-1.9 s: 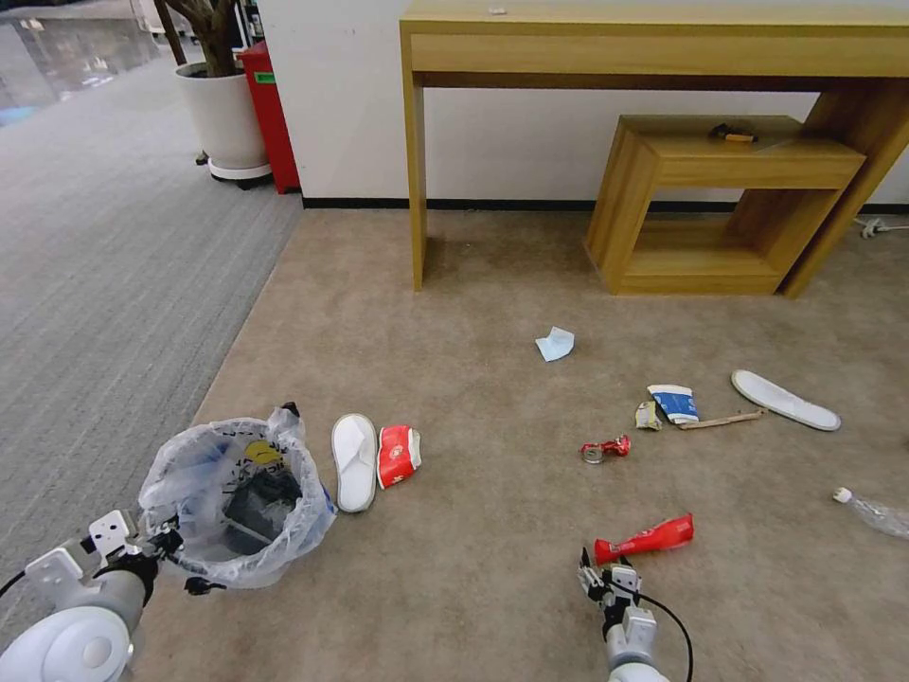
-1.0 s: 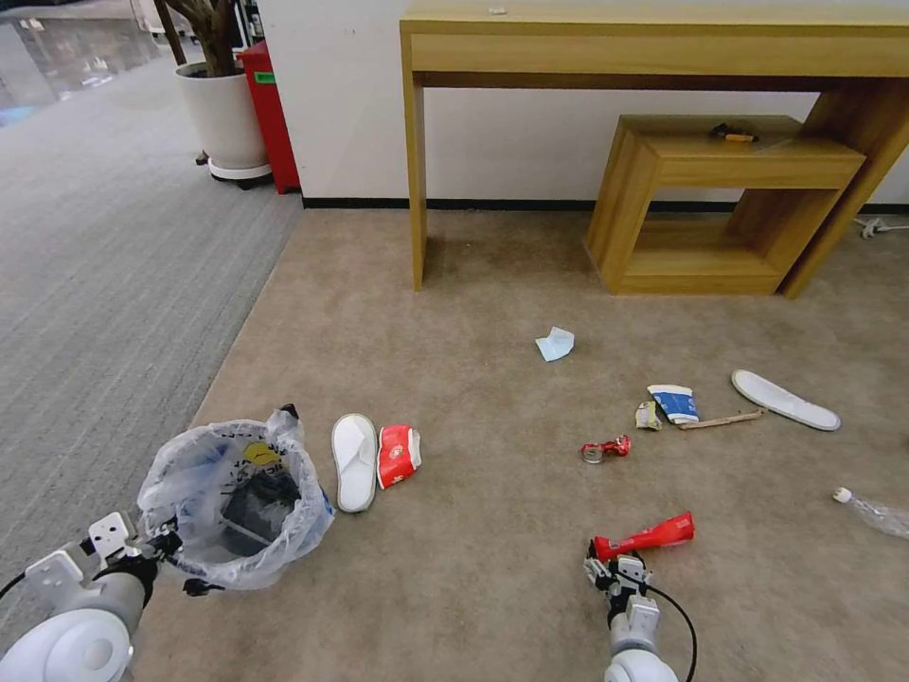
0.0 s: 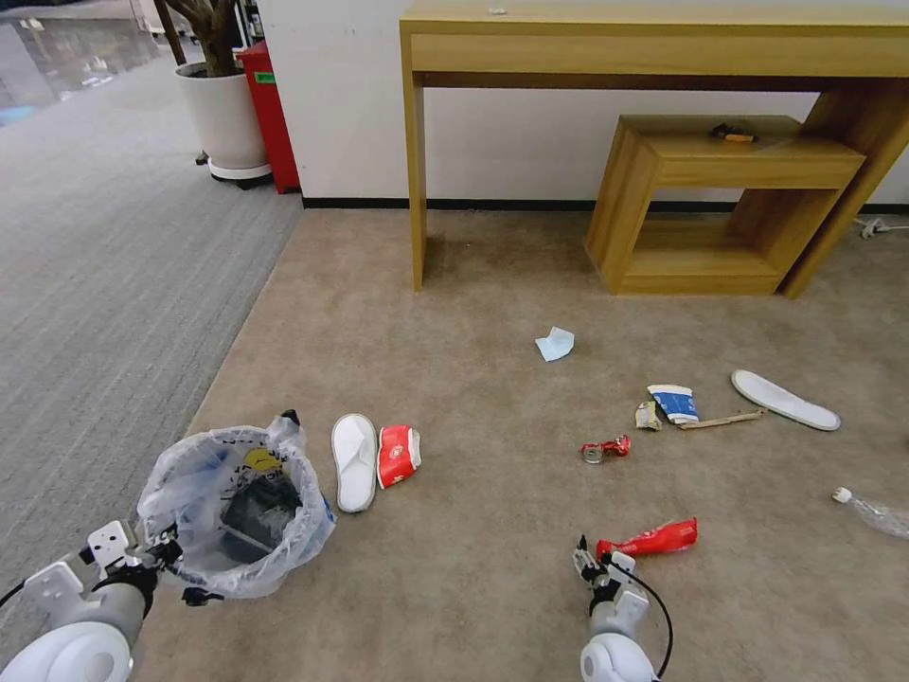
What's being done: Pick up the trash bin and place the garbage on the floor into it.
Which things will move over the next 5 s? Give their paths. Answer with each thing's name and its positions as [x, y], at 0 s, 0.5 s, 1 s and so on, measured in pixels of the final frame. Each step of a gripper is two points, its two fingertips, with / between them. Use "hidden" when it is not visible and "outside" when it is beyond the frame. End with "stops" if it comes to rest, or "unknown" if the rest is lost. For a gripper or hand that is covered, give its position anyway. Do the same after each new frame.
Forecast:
long red wrapper: [649, 540] [638, 521] [641, 519] [642, 518] [642, 518] [642, 517] [643, 517] [643, 517] [646, 516] [649, 511] [641, 495]
robot's right gripper: [620, 553]/[582, 534] [621, 541]/[585, 525] [620, 539]/[589, 525] [614, 537]/[579, 523] [613, 533]/[575, 515] [624, 532]/[587, 508] [628, 529]/[591, 503] [624, 534]/[586, 508] [622, 532]/[594, 513] [617, 528]/[608, 522] [612, 525]/[609, 524]

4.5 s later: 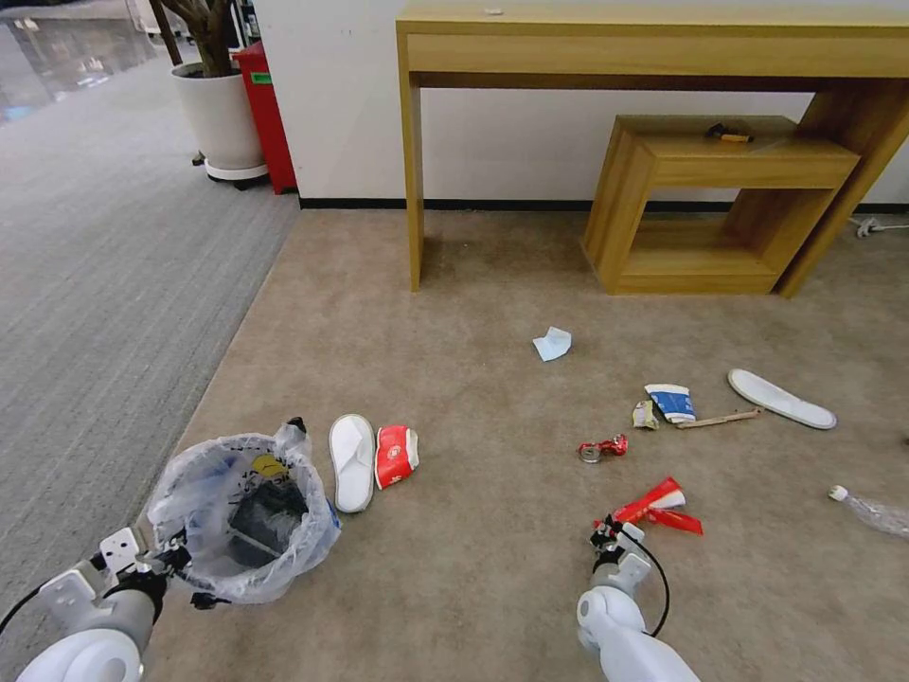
trash bin with plastic liner: [243, 517] [249, 520] [256, 523] [262, 532] [267, 544] [279, 519] [284, 503] [295, 496] [313, 492] [305, 487] [301, 485]
long red wrapper: [649, 511] [641, 495] [633, 478] [621, 446] [608, 402] [564, 337] [514, 305] [408, 328] [322, 382] [271, 416] [249, 431]
robot's left gripper: [187, 534]/[187, 534] [188, 532]/[188, 532] [194, 537]/[195, 537] [208, 552]/[208, 552] [208, 554]/[208, 554] [223, 525]/[223, 525] [226, 499]/[226, 499] [241, 491]/[241, 491] [258, 483]/[258, 483] [250, 479]/[251, 479] [248, 479]/[248, 479]
robot's right gripper: [617, 528]/[608, 522] [612, 525]/[609, 524] [611, 516]/[611, 516] [631, 495]/[631, 495] [595, 445]/[595, 445] [555, 377]/[554, 377] [487, 367]/[487, 367] [406, 386]/[406, 386] [343, 433]/[343, 433] [292, 473]/[292, 473] [279, 485]/[278, 486]

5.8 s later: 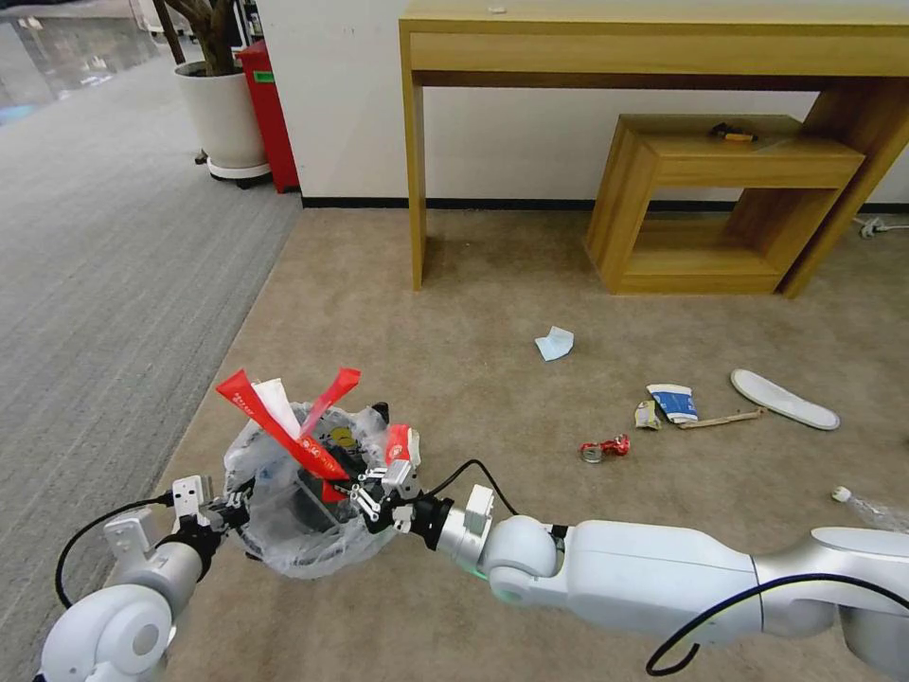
trash bin with plastic liner: [308, 490] [310, 493] [311, 493] [313, 494] [315, 497] [301, 494] [279, 485] [248, 492] [214, 503] [190, 502] [185, 500]
long red wrapper: [291, 426] [278, 419] [265, 429] [285, 462] [308, 521] [302, 530] [286, 522] [259, 528] [230, 539] [210, 539] [206, 537]
flattened red paper cup: [398, 455] [398, 455] [398, 455] [398, 455] [398, 455] [398, 455] [398, 455] [398, 455] [398, 455] [398, 455] [419, 455]
robot's left gripper: [256, 484]/[256, 484] [254, 486]/[255, 486] [256, 485]/[256, 485] [256, 486]/[257, 486] [259, 488]/[259, 488] [248, 489]/[249, 489] [223, 482]/[223, 482] [191, 494]/[191, 494] [149, 520]/[149, 520] [126, 524]/[126, 524] [123, 523]/[123, 523]
robot's right gripper: [323, 470]/[323, 471] [320, 460]/[319, 460] [313, 476]/[313, 477] [334, 462]/[319, 488] [345, 444]/[312, 500] [339, 376]/[293, 425] [486, 304]/[437, 322] [606, 338]/[555, 343] [629, 359]/[578, 361] [644, 371]/[593, 372] [645, 372]/[594, 375]

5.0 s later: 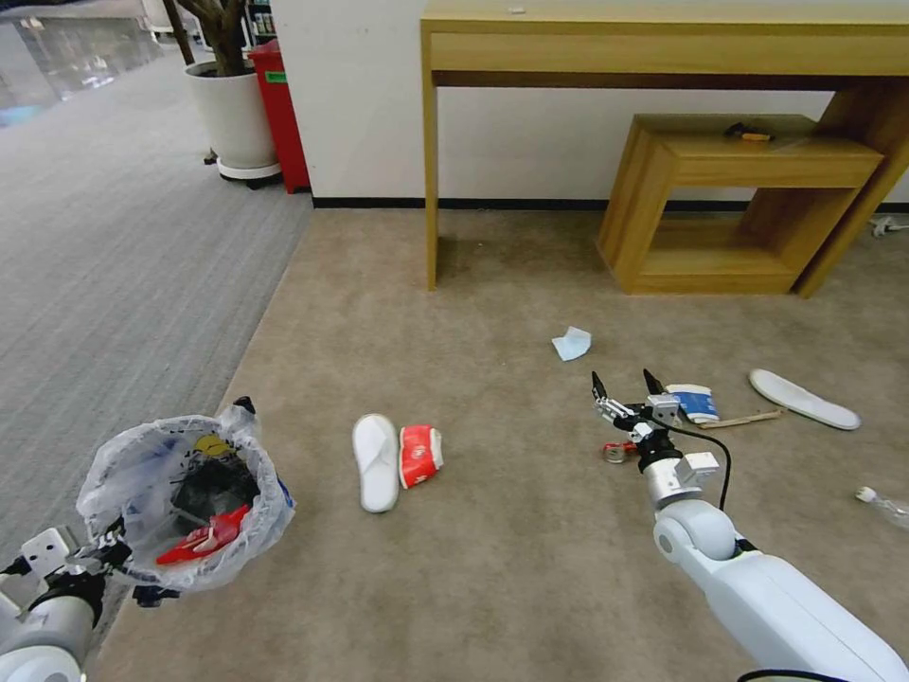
trash bin with plastic liner: [185, 500] [189, 500] [192, 496] [196, 496] [199, 496] [200, 493] [207, 494] [209, 493] [210, 492] [213, 486] [215, 478]
long red wrapper: [206, 537] [209, 536] [213, 533] [219, 531] [220, 531] [221, 529] [227, 530] [230, 529] [231, 527] [234, 521] [236, 513]
flattened red paper cup: [419, 455] [435, 455] [433, 456] [436, 490] [435, 519] [433, 538] stops
robot's left gripper: [123, 523]/[123, 523] [128, 522]/[128, 522] [131, 518]/[131, 517] [137, 518]/[137, 518] [137, 517]/[138, 517] [139, 515]/[140, 515] [148, 515]/[148, 514] [155, 516]/[155, 516] [151, 513]/[151, 513] [151, 508]/[151, 508] [155, 498]/[155, 498]
robot's right gripper: [645, 372]/[594, 375] [643, 373]/[592, 378] [639, 375]/[587, 381] [637, 374]/[585, 381] [637, 375]/[585, 382] [620, 396]/[570, 408] [562, 473]/[522, 502] [547, 500]/[515, 538] [537, 524]/[508, 563] [527, 526]/[497, 560] [514, 521]/[485, 552]

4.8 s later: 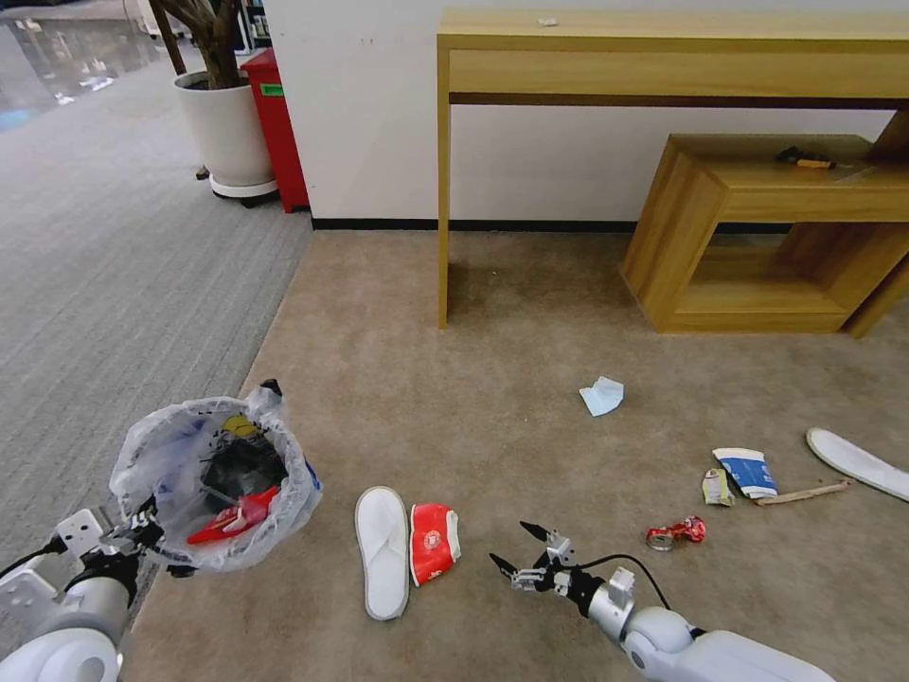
trash bin with plastic liner: [216, 482] [214, 473] [214, 470] [218, 467] [226, 467] [232, 469] [241, 484] [250, 498] [259, 514] [261, 533] [263, 530]
long red wrapper: [236, 516] [236, 510] [236, 507] [239, 504] [247, 504] [251, 507] [259, 521] [267, 535] [274, 550] [271, 571] [271, 567]
flattened red paper cup: [433, 541] [433, 541] [433, 541] [433, 541] [433, 541] [434, 538] [454, 529] [474, 520] [493, 510] [490, 463] [476, 399]
robot's left gripper: [155, 502]/[155, 501] [154, 492]/[154, 492] [154, 491]/[154, 491] [157, 486]/[157, 485] [165, 486]/[166, 486] [170, 485]/[170, 485] [175, 486]/[175, 486] [182, 505]/[183, 504] [204, 535]/[204, 535] stops
robot's right gripper: [522, 525]/[492, 557] [492, 523]/[464, 553] [461, 523]/[433, 554] [460, 529]/[435, 554] [451, 533]/[427, 555] [447, 531]/[434, 542] [446, 533]/[444, 535] [470, 526]/[469, 527] [506, 500]/[506, 501] [504, 449]/[504, 449] [486, 391]/[486, 391]

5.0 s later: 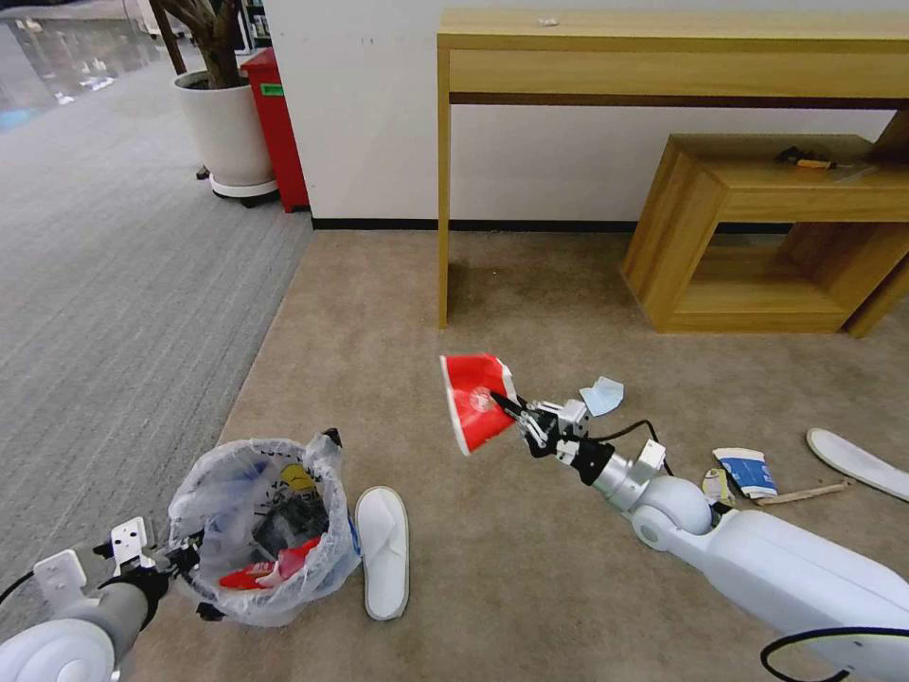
flattened red paper cup: [476, 399] [383, 392] [301, 416] [287, 444] [282, 457] [272, 473] [260, 488] [250, 498] [269, 513] [295, 529] [293, 542]
robot's right gripper: [486, 391]/[486, 391] [407, 370]/[407, 370] [328, 408]/[328, 409] [316, 429]/[315, 430] [313, 442]/[313, 443] [301, 458]/[301, 459] [287, 477]/[287, 478] [276, 487]/[276, 487] [276, 490]/[275, 494] [288, 472]/[273, 517] [290, 445]/[260, 522]

